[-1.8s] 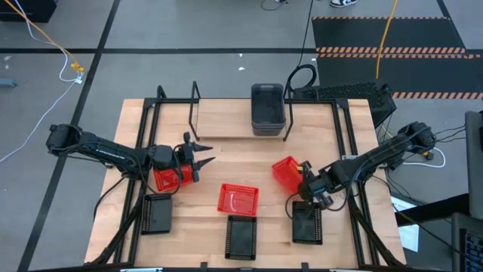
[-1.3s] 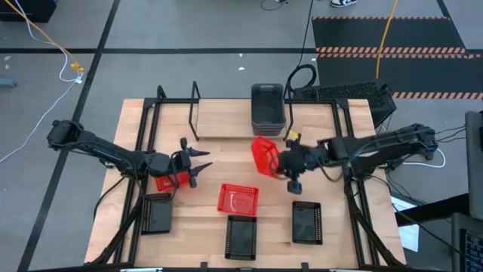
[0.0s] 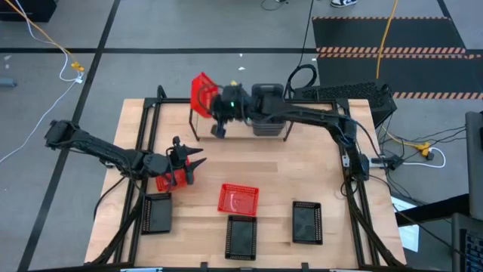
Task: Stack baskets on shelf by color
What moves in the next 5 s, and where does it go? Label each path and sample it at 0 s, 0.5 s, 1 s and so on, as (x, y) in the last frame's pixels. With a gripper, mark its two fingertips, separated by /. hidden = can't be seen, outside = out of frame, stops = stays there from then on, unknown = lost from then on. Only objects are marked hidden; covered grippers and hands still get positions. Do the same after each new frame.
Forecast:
red plastic basket: (205, 95) (220, 105) (235, 110) (237, 113) stops
red plastic basket: (239, 199) (239, 199) (239, 199) (239, 199) (239, 199) (239, 199) (239, 199) (239, 199) (238, 199) (238, 196) (230, 180)
robot's right gripper: (207, 112)/(207, 112) (224, 119)/(224, 119) (236, 126)/(236, 126) (238, 129)/(238, 129) (238, 131)/(239, 127) (233, 130)/(233, 124) (245, 170)/(241, 164) (250, 191)/(246, 186) (258, 197)/(254, 193) (257, 196)/(254, 194) (250, 189)/(249, 188)

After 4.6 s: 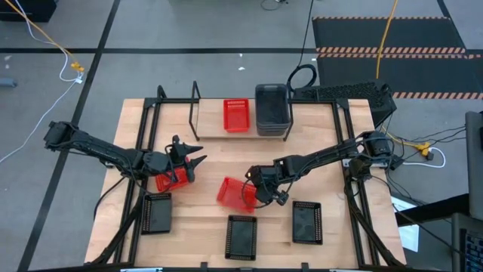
red plastic basket: (238, 195) (229, 176) (226, 129) (226, 110) (228, 102) (235, 108) (239, 113) stops
robot's left gripper: (203, 148)/(207, 156) (203, 148)/(206, 156) (202, 147)/(206, 155) (201, 143)/(206, 150) (201, 143)/(205, 150) (200, 143)/(205, 150) (200, 143)/(205, 150) (200, 143)/(205, 150) (201, 143)/(205, 150) (203, 152)/(206, 160) (187, 166)/(192, 170)
robot's right gripper: (256, 195)/(254, 194) (247, 181)/(246, 181) (239, 145)/(239, 145) (221, 106)/(221, 106) (233, 115)/(233, 115) (242, 121)/(242, 120) (246, 124)/(246, 124) (245, 131)/(245, 128) (245, 133)/(244, 126) (270, 173)/(268, 166) (258, 162)/(257, 155)

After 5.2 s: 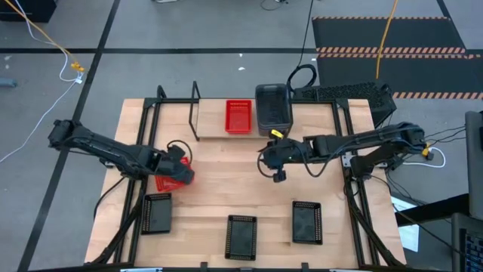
red plastic basket: (174, 175) (179, 168) (189, 168) (204, 172) (218, 175) (221, 176) (222, 176) (224, 175) (227, 175) (230, 176) (232, 154)
robot's left gripper: (183, 166)/(190, 170) (189, 163)/(195, 167) (215, 177)/(215, 177) (221, 175)/(222, 180) (207, 159)/(209, 164) (198, 146)/(202, 151) stops
robot's right gripper: (258, 159)/(258, 152) (260, 158)/(259, 152) (258, 156)/(257, 149) (238, 164)/(237, 156) (222, 159)/(222, 149) (227, 194)/(224, 183) (227, 196)/(227, 186) (230, 187)/(230, 186) (236, 180)/(235, 176) (231, 197)/(230, 188) (238, 188)/(237, 188)

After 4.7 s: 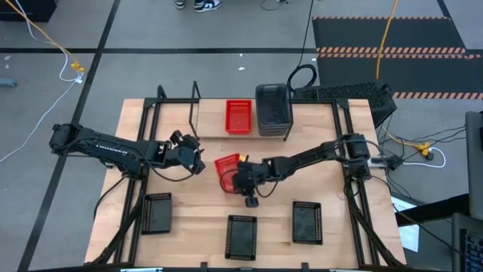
red plastic basket: (230, 173) (233, 141) (238, 108) (237, 107) (237, 114) stops
robot's left gripper: (200, 144)/(203, 149) (200, 144)/(203, 149) (201, 142)/(205, 147) (201, 141)/(205, 146) (201, 141)/(205, 146) (201, 141)/(205, 146) (201, 141)/(205, 146) (201, 142)/(205, 147) (204, 151)/(207, 156) (208, 188)/(209, 194) (219, 217)/(220, 224)
robot's right gripper: (233, 194)/(232, 190) (237, 160)/(237, 160) (235, 115)/(235, 115) (231, 123)/(231, 123) (232, 124)/(232, 122) (235, 129)/(235, 123) (233, 127)/(233, 125) (235, 130)/(235, 121) (250, 188)/(249, 180) (276, 224)/(275, 215) (303, 246)/(303, 236)

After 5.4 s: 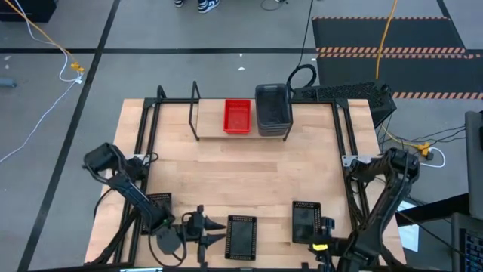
black plastic basket: (307, 222) (304, 222) (283, 204) (235, 158) (207, 114) (209, 107) (211, 113) stops
robot's left gripper: (225, 228)/(226, 235) (222, 229)/(223, 236) (215, 205)/(217, 211) (193, 179)/(197, 185) (177, 144)/(182, 149) (167, 127)/(172, 132) (165, 124)/(170, 129) (165, 124)/(170, 129) (165, 127)/(170, 132) (172, 132)/(177, 137) (200, 144)/(203, 150)
robot's right gripper: (309, 249)/(309, 239) (303, 244)/(304, 238) (280, 245)/(280, 245) (234, 179)/(234, 179) (204, 131)/(204, 131) (202, 122)/(202, 122) (204, 126)/(204, 126) (202, 128)/(203, 123) (202, 130)/(203, 123) (227, 171)/(226, 163) (246, 235)/(244, 226)

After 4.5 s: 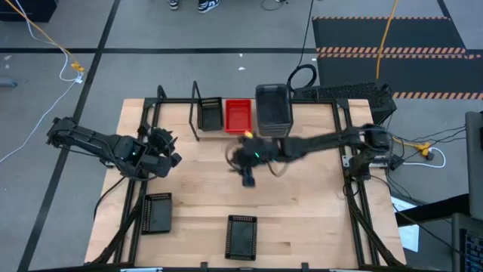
black plastic basket: (241, 237) (241, 237) (241, 237) (239, 231) (236, 214) (223, 110) (214, 102) (208, 112) (210, 116) stops
robot's left gripper: (172, 132)/(177, 137) (200, 144)/(203, 150) (217, 157)/(220, 164) (217, 158)/(219, 165) (212, 151)/(214, 157) (180, 128)/(185, 134) (174, 120)/(179, 125) stops
robot's right gripper: (227, 171)/(226, 163) (246, 235)/(244, 226) (245, 266)/(243, 257) (248, 258)/(248, 250) (244, 234)/(244, 234) (226, 134)/(226, 134) (219, 117)/(219, 117) (214, 124)/(214, 124) (217, 129)/(217, 128) (216, 130)/(214, 123) (214, 135)/(212, 128)

